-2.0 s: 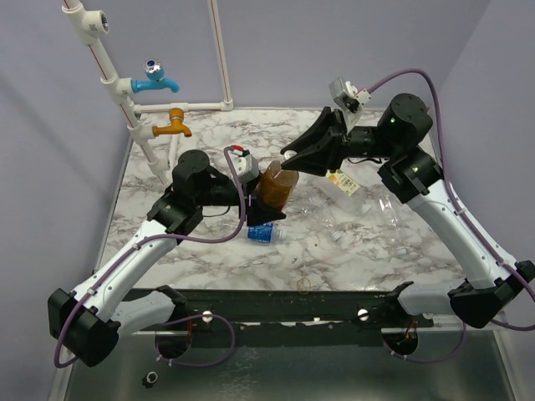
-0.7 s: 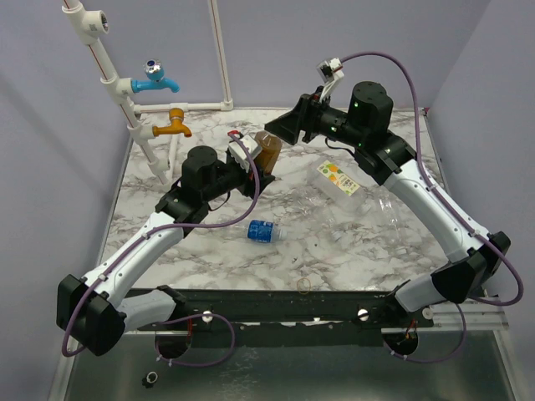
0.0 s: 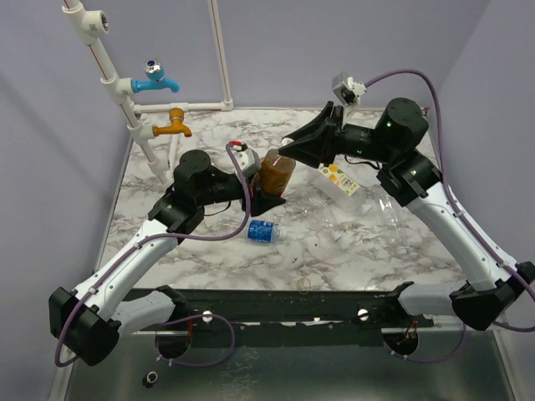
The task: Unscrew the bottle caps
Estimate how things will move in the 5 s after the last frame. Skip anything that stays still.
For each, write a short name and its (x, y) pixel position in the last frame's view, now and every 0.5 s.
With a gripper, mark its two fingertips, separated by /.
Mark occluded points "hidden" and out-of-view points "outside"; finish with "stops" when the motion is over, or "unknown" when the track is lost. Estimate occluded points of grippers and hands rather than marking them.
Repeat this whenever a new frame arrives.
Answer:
amber tea bottle: (274, 173) (275, 182) (270, 162) (267, 157) (269, 162) (273, 175) (272, 176) (272, 171) (273, 170) (277, 165) (279, 158)
white bottle cap: (287, 143) (291, 155) hidden hidden hidden (286, 155) hidden (343, 295) stops
robot's left gripper: (278, 179)/(285, 198) (282, 193)/(285, 212) (268, 170)/(279, 186) (261, 164)/(274, 179) (270, 171)/(280, 188) (279, 193)/(283, 212) (274, 185)/(282, 203) (272, 181)/(281, 198) (261, 183)/(277, 209) (249, 199)/(263, 226) (244, 209)/(254, 237)
robot's right gripper: (280, 149)/(281, 141) (288, 179)/(285, 145) (271, 127)/(286, 114) (270, 126)/(277, 121) (274, 138)/(277, 131) (287, 165)/(285, 142) (279, 155)/(287, 133) (274, 149)/(276, 146) (276, 145)/(281, 140) (276, 145)/(282, 140) (276, 140)/(282, 136)

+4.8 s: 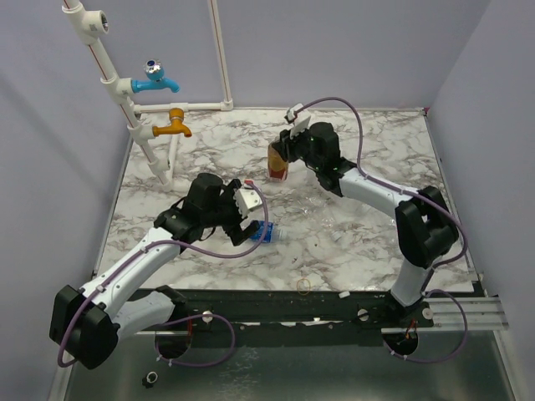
clear bottle with blue label: (258, 231) (258, 231) (258, 231) (258, 231) (260, 232) (270, 215) (276, 189) (276, 163) (277, 158) (278, 162) (278, 170)
robot's left gripper: (246, 204)/(258, 232) (245, 210)/(253, 239) (246, 216)/(251, 244) (249, 213)/(250, 241) (257, 223)/(254, 247) (265, 219)/(265, 230) (278, 175)/(283, 188) (274, 163)/(283, 173) (274, 157)/(282, 167) (276, 153)/(285, 164) (285, 167)/(297, 194)
robot's right gripper: (274, 143)/(280, 139) (276, 140)/(283, 136) (271, 146)/(293, 136) (278, 145)/(303, 136) (291, 162)/(315, 155) (295, 168)/(319, 162) (297, 128)/(320, 120) (289, 127)/(308, 120) (282, 126)/(298, 123) (285, 125)/(290, 124) (284, 146)/(288, 141)

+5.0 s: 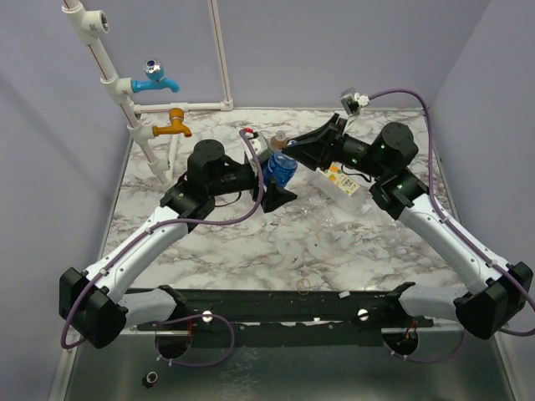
clear bottle with blue label: (278, 171) (280, 169) (283, 166) (278, 156) (276, 152) (279, 156) (285, 166) (282, 159) (273, 144) (278, 151) (282, 165)
robot's left gripper: (285, 168)/(297, 195) (290, 172)/(296, 190) (289, 171)/(295, 184) (281, 157)/(291, 169) (279, 154)/(290, 166) (282, 154)/(292, 166) (299, 177)/(299, 193) (291, 157)/(298, 172) (276, 144)/(288, 156) (277, 147)/(289, 158) (296, 177)/(297, 192)
robot's right gripper: (284, 146)/(288, 141) (288, 151)/(291, 143) (284, 137)/(295, 126) (281, 124)/(291, 119) (277, 128)/(284, 124) (279, 128)/(283, 124) (288, 158)/(285, 148) (282, 123)/(298, 106) (276, 121)/(290, 115) (278, 123)/(283, 120) (285, 157)/(284, 148)

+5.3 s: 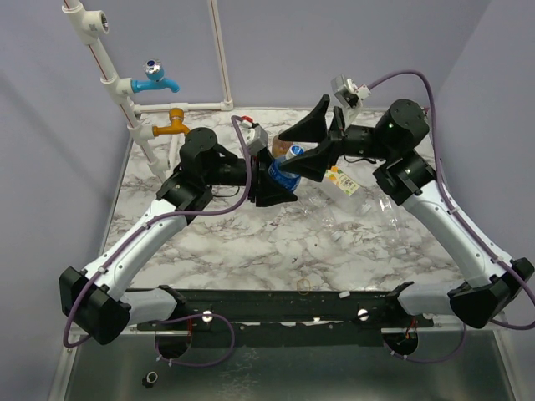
clear bottle with blue label: (283, 174) (279, 156) (278, 155) (281, 162) (280, 161) (277, 153) (277, 152) (282, 159) (282, 177) (279, 159) (274, 153)
robot's left gripper: (296, 180)/(297, 195) (284, 153)/(293, 167) (279, 151)/(289, 163) (289, 162)/(296, 176) (298, 187)/(296, 202) (285, 156)/(294, 170) (279, 150)/(289, 163) (291, 164)/(297, 178) (297, 186)/(296, 202) (284, 160)/(292, 173) (277, 154)/(288, 167)
robot's right gripper: (280, 163)/(280, 135) (279, 125)/(292, 115) (275, 123)/(279, 121) (279, 138)/(282, 132) (284, 170)/(282, 144) (280, 120)/(297, 107) (277, 123)/(283, 119) (281, 137)/(285, 131) (284, 170)/(284, 138) (273, 122)/(288, 109) (272, 125)/(284, 118)

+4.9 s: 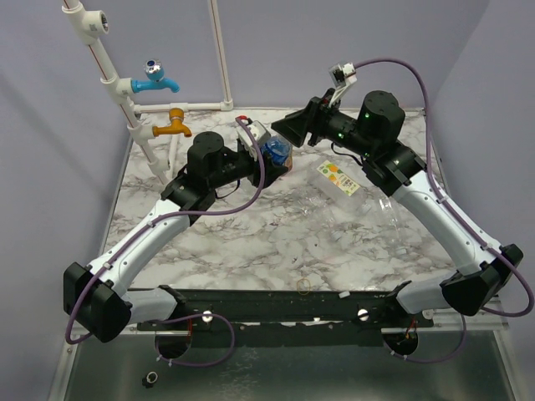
robot's left gripper: (278, 154)/(288, 167) (277, 154)/(288, 166) (295, 169)/(299, 184) (298, 178)/(299, 193) (281, 156)/(291, 169) (276, 156)/(287, 167) (276, 156)/(287, 167) (283, 163)/(292, 175) (296, 184)/(296, 200) (285, 160)/(293, 174) (277, 153)/(287, 166)
robot's right gripper: (272, 124)/(284, 118) (275, 128)/(279, 126) (282, 146)/(284, 139) (284, 175)/(285, 141) (270, 129)/(287, 115) (270, 123)/(285, 117) (268, 127)/(281, 123) (274, 135)/(279, 131) (282, 166)/(281, 156) (277, 121)/(295, 108) (272, 124)/(286, 117)

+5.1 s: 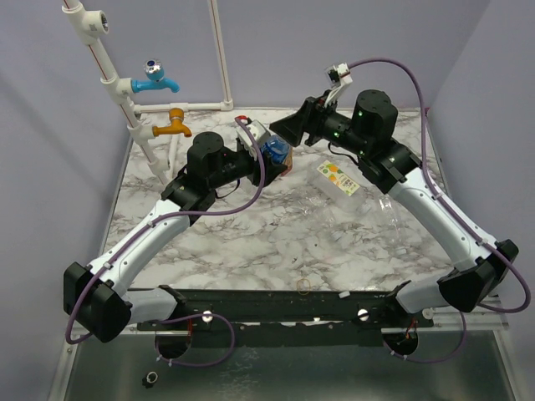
clear bottle with blue label: (273, 152) (277, 155) (281, 164) (283, 170) (280, 163) (276, 156) (277, 159) (283, 175) (283, 175) (279, 164) (276, 153)
robot's left gripper: (277, 152)/(287, 165) (280, 157)/(290, 170) (299, 188)/(298, 204) (291, 170)/(296, 185) (276, 152)/(286, 165) (276, 152)/(286, 165) (286, 163)/(294, 176) (298, 194)/(295, 209) (292, 167)/(297, 183) (277, 152)/(287, 165) (275, 151)/(286, 165)
robot's right gripper: (270, 125)/(284, 119) (275, 132)/(280, 129) (285, 170)/(283, 160) (280, 144)/(295, 121) (274, 128)/(290, 121) (273, 128)/(284, 124) (279, 137)/(284, 133) (287, 175)/(286, 163) (277, 132)/(297, 115) (278, 125)/(291, 120) (276, 127)/(282, 125)

